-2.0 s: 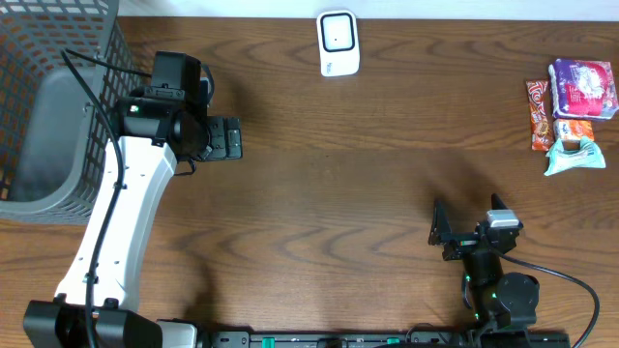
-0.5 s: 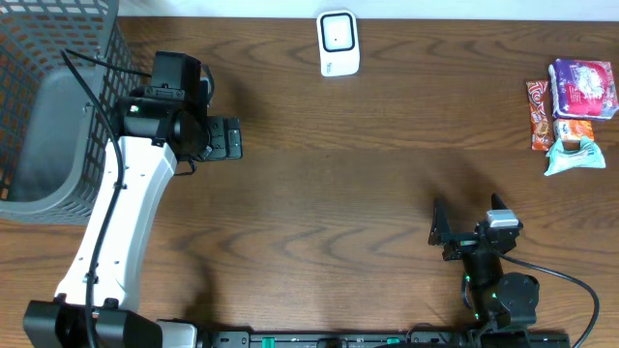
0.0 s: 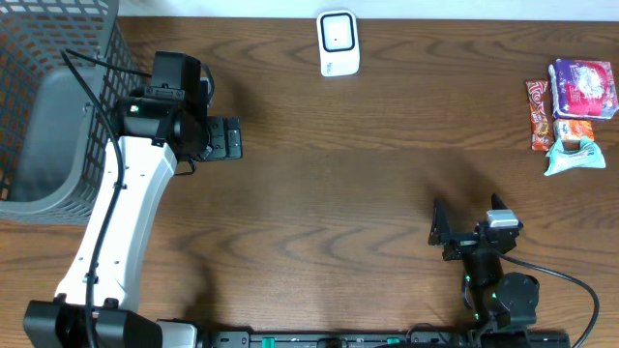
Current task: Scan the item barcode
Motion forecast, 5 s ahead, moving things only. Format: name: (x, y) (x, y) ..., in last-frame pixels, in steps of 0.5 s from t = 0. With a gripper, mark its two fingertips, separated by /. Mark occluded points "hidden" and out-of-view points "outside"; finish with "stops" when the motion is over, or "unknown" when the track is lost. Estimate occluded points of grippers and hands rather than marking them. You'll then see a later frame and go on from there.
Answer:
left gripper: (186, 133)/(238, 133) (186, 133)/(238, 133) (186, 133)/(238, 133) (186, 133)/(238, 133) (186, 133)/(238, 133) (186, 133)/(238, 133) (185, 135)/(238, 135) (185, 149)/(237, 148) (185, 182)/(237, 180) (182, 210)/(235, 208) (177, 217)/(231, 217)

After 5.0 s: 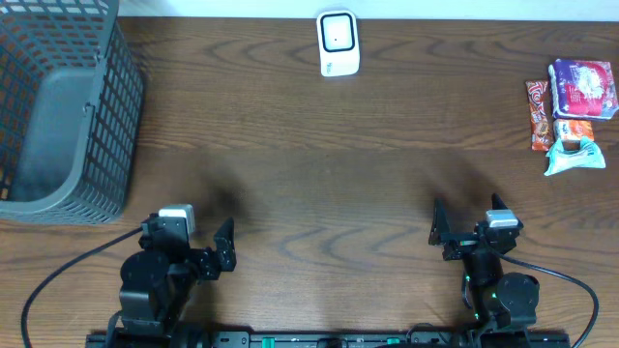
left gripper: (177, 217)/(231, 217) (175, 219)/(230, 219) (173, 212)/(228, 213) (170, 205)/(225, 206) (167, 195)/(222, 197) (164, 188)/(218, 190) (164, 192)/(218, 193) stops

